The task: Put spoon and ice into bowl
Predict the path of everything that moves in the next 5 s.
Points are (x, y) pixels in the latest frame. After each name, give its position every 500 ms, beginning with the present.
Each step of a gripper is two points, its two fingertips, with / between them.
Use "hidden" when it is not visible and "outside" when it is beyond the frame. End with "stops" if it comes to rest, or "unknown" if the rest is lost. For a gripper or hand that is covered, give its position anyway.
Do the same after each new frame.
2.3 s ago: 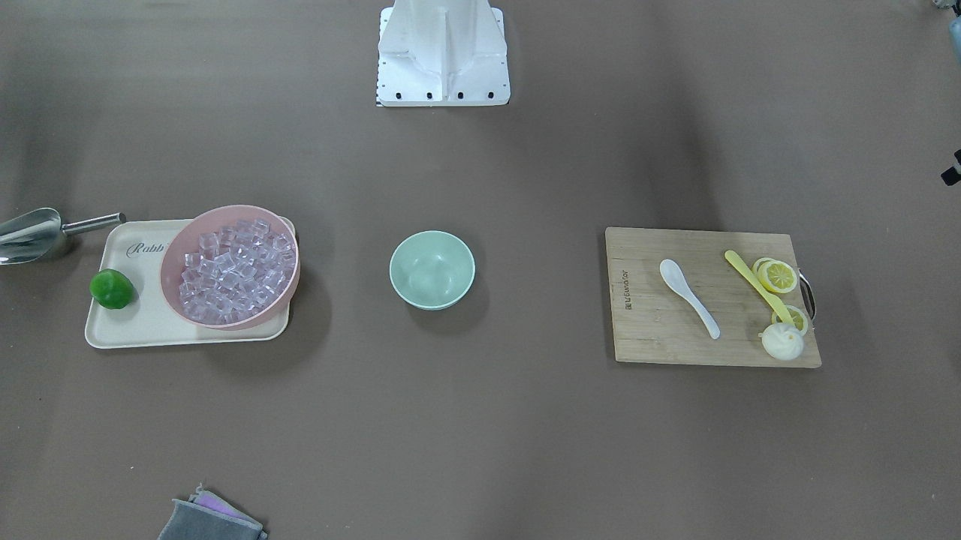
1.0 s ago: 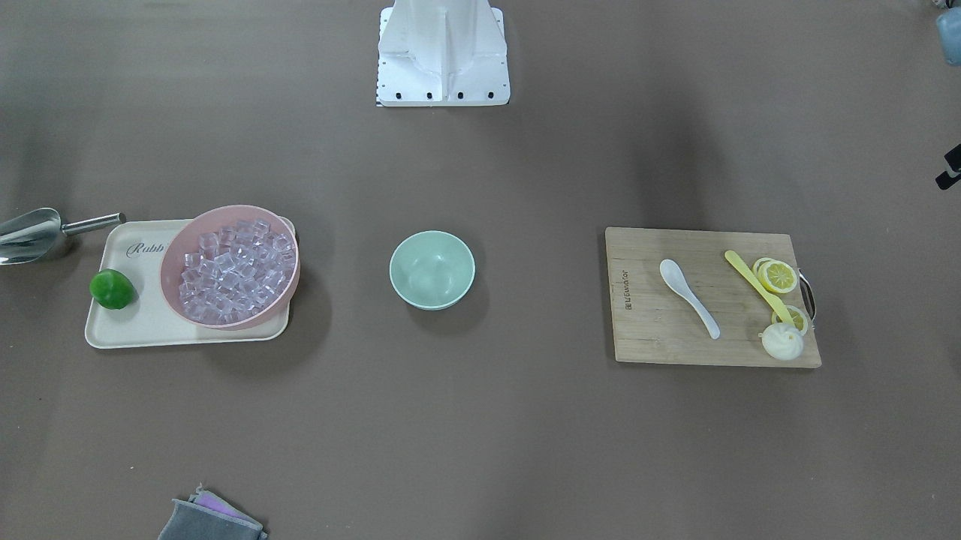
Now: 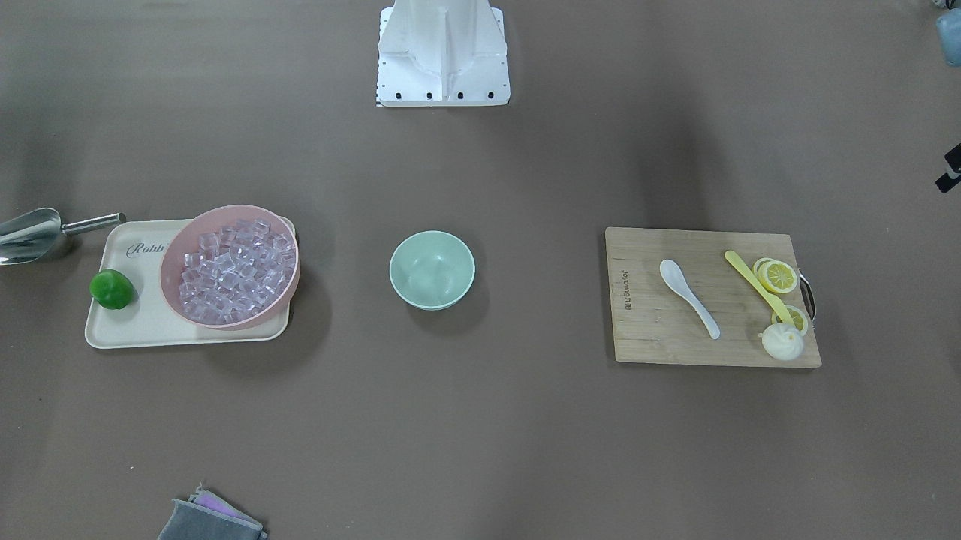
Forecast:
clear ice cube: (230, 258) (230, 258) (230, 258) (230, 258) (230, 258) (230, 258) (230, 258) (230, 258) (288, 258) (351, 258) (413, 258)
robot's left gripper: outside/(942, 188) outside/(912, 208) (888, 250)/(835, 243) (793, 271)/(744, 269) (752, 284)/(702, 285) (749, 285)/(699, 286) (748, 285)/(698, 286) (747, 287)/(700, 288) (723, 287)/(687, 291) (701, 293)/(670, 297) (692, 301)/(678, 303)
robot's right gripper: outside outside (64, 200)/outside (175, 219)/(111, 236) (219, 244)/(163, 259) (233, 251)/(199, 260) (242, 260)/(215, 268) (241, 260)/(226, 264) (278, 253)/(262, 258) (376, 250)/(360, 253) (424, 264)/(409, 266)

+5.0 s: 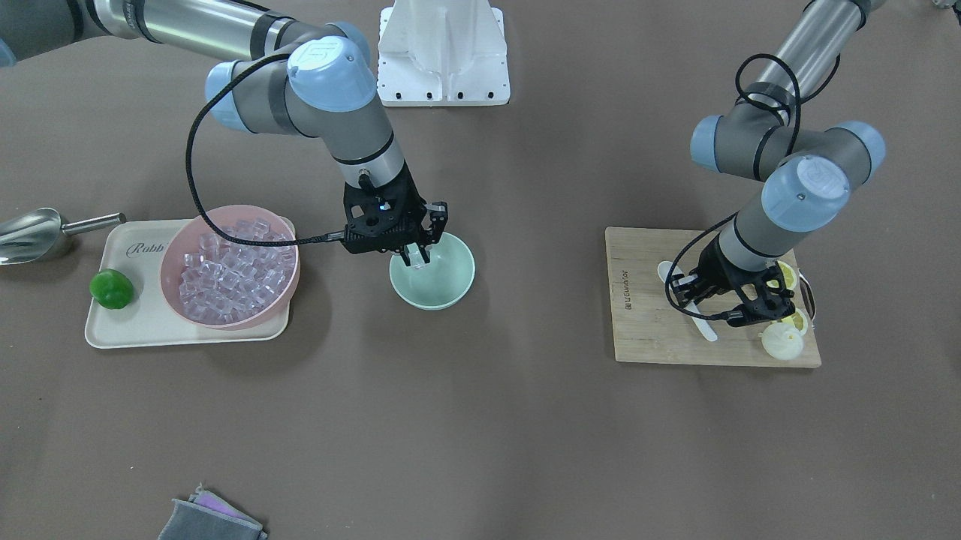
white ceramic spoon: (686, 299) (673, 302) (611, 300) (531, 296) (450, 291) (441, 290) stops
clear ice cube: (416, 258) (438, 265) (444, 268) (440, 269) stops
robot's left gripper: (692, 301)/(678, 303) (678, 303)/(675, 304) (604, 303)/(601, 303) (487, 273)/(483, 273) (468, 272)/(435, 276) (609, 265)/(554, 265) (818, 260)/(752, 247) outside/(900, 198) outside/(930, 186) stops
robot's right gripper: (426, 264)/(410, 267) (442, 268)/(426, 271) (432, 251)/(375, 261) (285, 242)/(226, 256) (189, 231)/(129, 248) (127, 233)/(64, 251) (11, 242)/outside outside outside stops

